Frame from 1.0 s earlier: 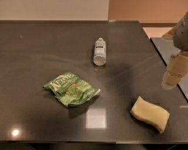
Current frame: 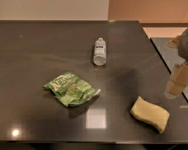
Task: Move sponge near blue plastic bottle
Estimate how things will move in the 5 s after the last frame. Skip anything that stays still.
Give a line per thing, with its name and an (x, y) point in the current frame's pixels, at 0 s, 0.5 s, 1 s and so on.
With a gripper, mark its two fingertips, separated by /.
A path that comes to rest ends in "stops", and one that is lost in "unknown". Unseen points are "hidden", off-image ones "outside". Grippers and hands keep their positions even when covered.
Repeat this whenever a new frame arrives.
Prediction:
yellow sponge: (150, 114) (150, 114) (150, 114) (150, 114) (150, 114) (150, 115) (150, 112) (150, 102) (147, 84) (141, 70) (137, 62)
robot gripper: (166, 45)/(169, 97) (164, 60)/(167, 114) (160, 73)/(164, 127) (156, 83)/(160, 137) (151, 89)/(157, 145) (148, 98)/(150, 132) (147, 100)/(148, 120) (147, 93)/(147, 108) (144, 76)/(144, 89) (139, 62)/(138, 74) (135, 56)/(134, 66)

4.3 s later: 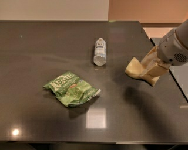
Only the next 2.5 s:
yellow sponge: (142, 72) (138, 65) (134, 57) (130, 53) (127, 55) (124, 58)
robot gripper: (140, 64)/(140, 76) (136, 58)/(136, 69) (132, 51)/(131, 61) (129, 46)/(128, 57) (127, 43)/(127, 61) (126, 41)/(126, 65)

